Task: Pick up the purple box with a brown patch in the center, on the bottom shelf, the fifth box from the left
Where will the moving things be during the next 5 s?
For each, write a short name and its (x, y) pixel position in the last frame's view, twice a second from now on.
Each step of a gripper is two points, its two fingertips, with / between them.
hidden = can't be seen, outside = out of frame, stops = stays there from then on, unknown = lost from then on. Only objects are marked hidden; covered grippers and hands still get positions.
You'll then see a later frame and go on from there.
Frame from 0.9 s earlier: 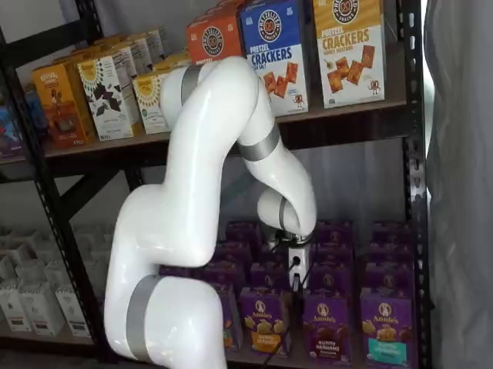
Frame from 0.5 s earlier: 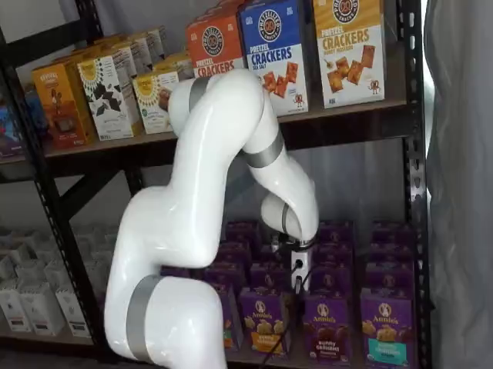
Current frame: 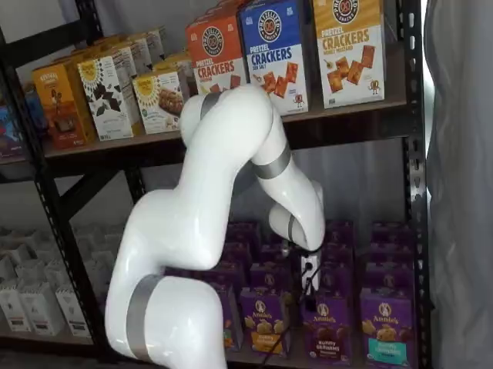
purple Annie's box with brown patch: (327, 327) (327, 327) (327, 327) (327, 327) (327, 327) (327, 327) (326, 328) (325, 329) (321, 331) (313, 334) (305, 337)
gripper: (310, 308)/(313, 281) (318, 314)/(321, 290) (317, 314)/(320, 291) (317, 316)/(320, 294) (317, 313)/(319, 297) (316, 312)/(318, 300) (316, 312)/(317, 302) (315, 313)/(316, 303) (312, 314)/(314, 303) (306, 316)/(307, 306) (295, 321)/(297, 310)

